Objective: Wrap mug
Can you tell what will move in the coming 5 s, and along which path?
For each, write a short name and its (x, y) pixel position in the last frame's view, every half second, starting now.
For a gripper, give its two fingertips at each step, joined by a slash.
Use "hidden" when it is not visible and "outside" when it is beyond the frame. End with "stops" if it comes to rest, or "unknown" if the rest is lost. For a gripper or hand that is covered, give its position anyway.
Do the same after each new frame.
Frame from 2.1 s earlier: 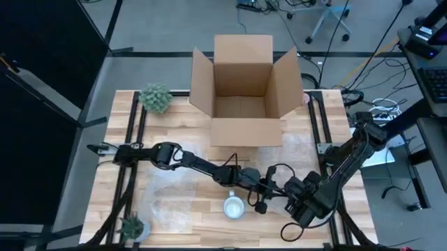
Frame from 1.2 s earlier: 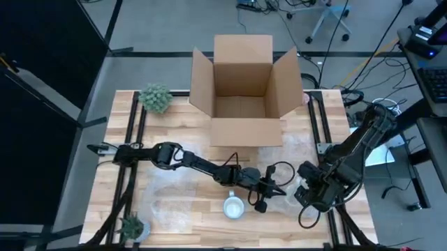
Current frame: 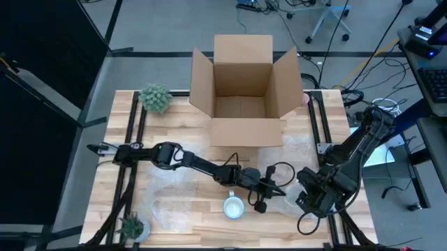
right gripper: (301, 193)/(307, 198) (300, 192)/(306, 196) (300, 191)/(304, 195) (299, 191)/(303, 195) (305, 190)/(309, 195) (310, 189)/(315, 195) (316, 194)/(320, 201) (309, 196)/(312, 203) (300, 195)/(303, 202) (295, 195)/(299, 200) (294, 195)/(298, 199)

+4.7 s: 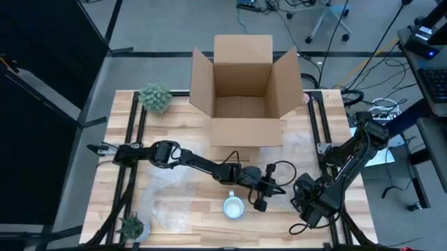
bubble wrap sheet: (288, 174) (288, 174) (288, 175) (287, 175) (285, 176) (284, 177) (282, 178) stops
left gripper: (286, 192)/(286, 194) (286, 192)/(286, 195) (284, 191)/(284, 193) (282, 190)/(282, 192) (280, 187)/(280, 189) (278, 183)/(278, 185) (276, 180)/(276, 182) stops
right gripper: (294, 195)/(298, 200) (295, 195)/(298, 199) (293, 193)/(295, 197) (291, 192)/(293, 195) (286, 189)/(287, 192) (279, 186)/(279, 189) (273, 184)/(272, 186) (270, 182)/(269, 184) (277, 176)/(273, 180) (289, 169)/(284, 173) (292, 171)/(287, 175)

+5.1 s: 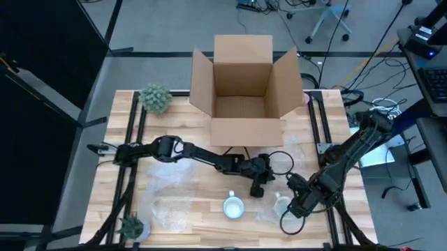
right gripper: (291, 172)/(286, 176) (292, 172)/(287, 176) (288, 174)/(283, 178) (283, 176)/(279, 180) (280, 177)/(275, 181) (282, 175)/(277, 179) (283, 173)/(278, 176) (284, 172)/(278, 175) (283, 172)/(277, 175) (282, 172)/(276, 176) (287, 167)/(281, 171)

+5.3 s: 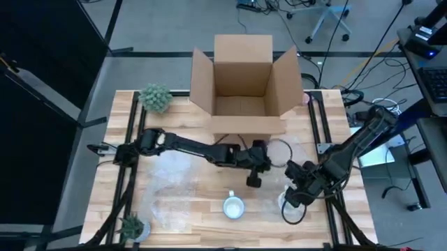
bubble wrap sheet: (282, 178) (281, 177) (280, 177) (279, 177) (279, 179) (280, 180) (283, 182) (284, 187) (283, 189) stops
left gripper: (270, 167)/(270, 169) (264, 155)/(263, 157) (261, 156)/(260, 159) (258, 158)/(257, 160) (258, 161)/(258, 163) (262, 165)/(261, 167) (274, 174)/(273, 176) (280, 191)/(279, 193) (281, 193)/(280, 195) stops
right gripper: (293, 162)/(287, 167) (291, 171)/(285, 176) (287, 178)/(282, 184) (292, 181)/(287, 187) (296, 181)/(290, 186) (299, 179)/(293, 184) (303, 181)/(297, 187) (308, 187)/(303, 195) (306, 189)/(302, 200) (296, 180)/(290, 191) (288, 172)/(280, 185)

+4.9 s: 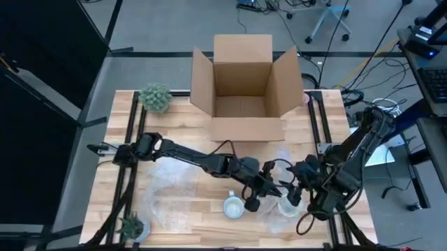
bubble wrap sheet: (281, 191) (282, 195) (283, 199) stops
left gripper: (282, 195)/(281, 197) (283, 195)/(281, 197) (284, 193)/(281, 201) (281, 188)/(278, 198) (282, 193)/(278, 204) (282, 195)/(278, 205) (280, 196)/(276, 206) (279, 196)/(275, 206) (278, 196)/(274, 205) stops
right gripper: (286, 169)/(279, 182) (295, 183)/(288, 198) (297, 193)/(292, 204) stops

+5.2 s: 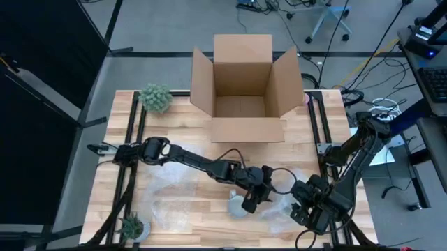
left gripper: (277, 192)/(273, 202) (277, 192)/(273, 201) (277, 192)/(273, 201) (278, 187)/(275, 197) (278, 186)/(273, 196) (279, 181)/(275, 191) (281, 175)/(277, 185) (281, 180)/(277, 190) (281, 188)/(275, 198) (280, 196)/(273, 207) (280, 198)/(273, 208)
right gripper: (295, 195)/(291, 205) (295, 195)/(291, 205) (295, 195)/(291, 205) (295, 193)/(292, 204) (295, 193)/(291, 204) (294, 193)/(290, 204) (292, 194)/(289, 204) (291, 193)/(288, 203) (289, 193)/(287, 202) (287, 192)/(286, 201) (284, 195)/(283, 203)

